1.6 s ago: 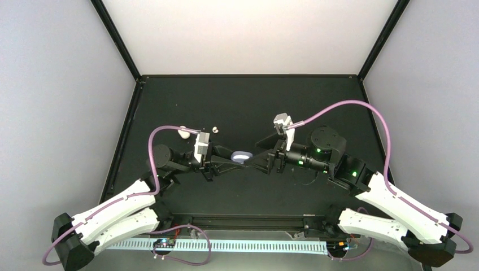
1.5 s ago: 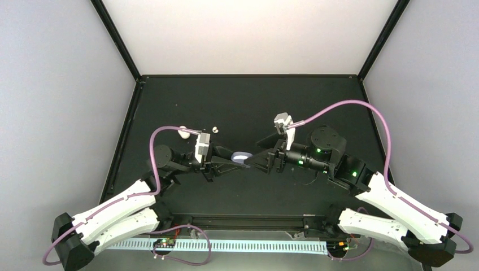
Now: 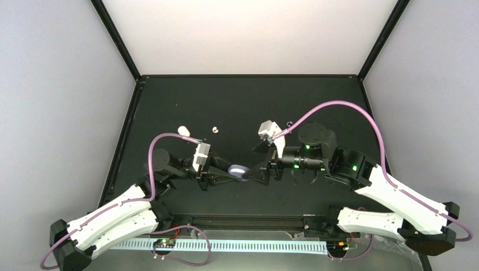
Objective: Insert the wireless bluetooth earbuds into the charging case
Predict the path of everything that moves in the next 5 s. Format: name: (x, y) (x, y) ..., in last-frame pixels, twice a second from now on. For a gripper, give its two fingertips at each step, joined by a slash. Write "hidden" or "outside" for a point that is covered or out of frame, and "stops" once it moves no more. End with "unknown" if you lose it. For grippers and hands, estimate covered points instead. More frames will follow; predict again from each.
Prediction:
lavender charging case: (239, 172) (240, 171) (240, 171) (236, 171) (231, 171) (228, 173) stops
left gripper: (237, 169)/(237, 180) (237, 169)/(237, 180) (237, 169)/(237, 180) (233, 169)/(233, 180) (229, 170)/(229, 182) (226, 172)/(226, 183) stops
right gripper: (242, 176)/(251, 150) (244, 170)/(255, 146) (245, 165)/(259, 143) (255, 152)/(266, 140) (269, 139)/(276, 136) (286, 135)/(286, 126) (289, 134)/(287, 126) (289, 134)/(287, 128) stops

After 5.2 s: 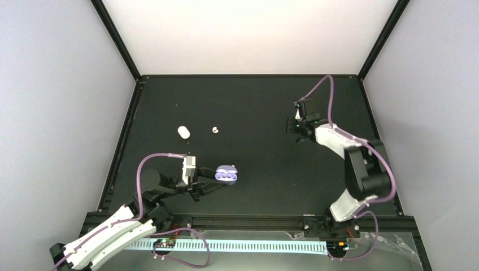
purple clip earbud: hidden (276, 127) (262, 174) (244, 179) (232, 182) (231, 183) (228, 182) stops
right gripper: (288, 133)/(287, 130) (279, 130)/(279, 126) (265, 175)/(265, 171) (247, 180)/(247, 176) (234, 184)/(234, 179) (233, 184)/(233, 180) (231, 183)/(231, 179) stops

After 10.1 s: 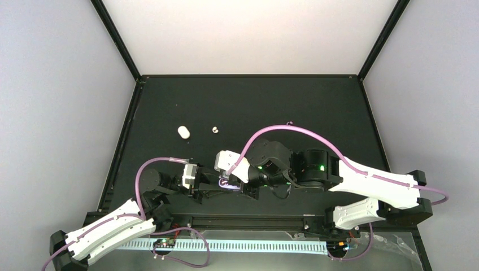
lavender charging case: (230, 182) (230, 182) (230, 182) (230, 181) (229, 177) (227, 174) stops
left gripper: (228, 180)/(227, 192) (228, 180)/(227, 192) (228, 180)/(227, 192) (227, 179)/(227, 191) (227, 176)/(227, 187) (225, 173)/(226, 183) stops
right gripper: (227, 183)/(227, 179) (227, 184)/(227, 179) (226, 184)/(226, 180) (233, 176)/(234, 171) (257, 148)/(259, 145) (281, 127)/(284, 123) (286, 125)/(286, 118) (290, 124)/(284, 113) (290, 124)/(284, 116) (290, 128)/(284, 121) (288, 130)/(283, 123)

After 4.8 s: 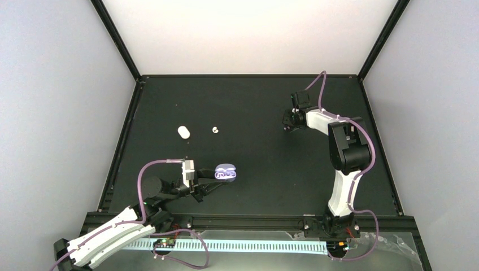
lavender charging case: (225, 173) (225, 173) (225, 173) (225, 173) (225, 173) (223, 173) (219, 173) (211, 169) stops
purple clip earbud: (220, 175) (220, 175) (220, 175) (220, 175) (219, 175) (217, 175) (213, 176) (206, 172) stops
purple clip earbud: (286, 128) (286, 127) (286, 127) (286, 127) (273, 142) (241, 185) (226, 210) stops
left gripper: (223, 172)/(224, 183) (223, 172)/(224, 183) (223, 172)/(224, 183) (223, 172)/(224, 183) (222, 172)/(223, 183) (220, 173)/(221, 183) (216, 173)/(218, 183) (209, 171)/(211, 179) stops
right gripper: (288, 131)/(283, 124) (289, 129)/(283, 122) (289, 129)/(283, 122) (288, 130)/(283, 123) (288, 129)/(283, 124) (275, 139)/(270, 134) (251, 159)/(247, 154) (231, 193)/(227, 191) (229, 210)/(223, 208) stops

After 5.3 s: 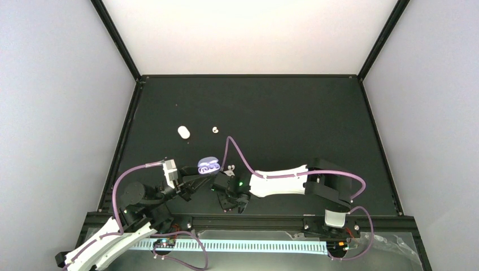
lavender charging case: (209, 166) (208, 165) (209, 156) (232, 130) (249, 121) (251, 121) (252, 119) (253, 119) stops
purple clip earbud: (204, 170) (203, 168) (204, 160) (228, 135) (244, 126) (246, 125) (247, 124) stops
purple clip earbud: (227, 209) hidden (255, 155) (273, 126) (273, 114) (262, 117) (259, 117) stops
left gripper: (207, 168)/(210, 177) (206, 167)/(209, 176) (207, 158)/(210, 166) (230, 134)/(234, 142) (246, 125)/(250, 133) (249, 124)/(253, 132) (250, 123)/(253, 131) stops
right gripper: (230, 210)/(225, 210) (230, 201)/(227, 201) (256, 159)/(256, 153) (273, 128)/(275, 124) (273, 115)/(276, 111) (264, 119)/(267, 115) (261, 119)/(264, 115) stops

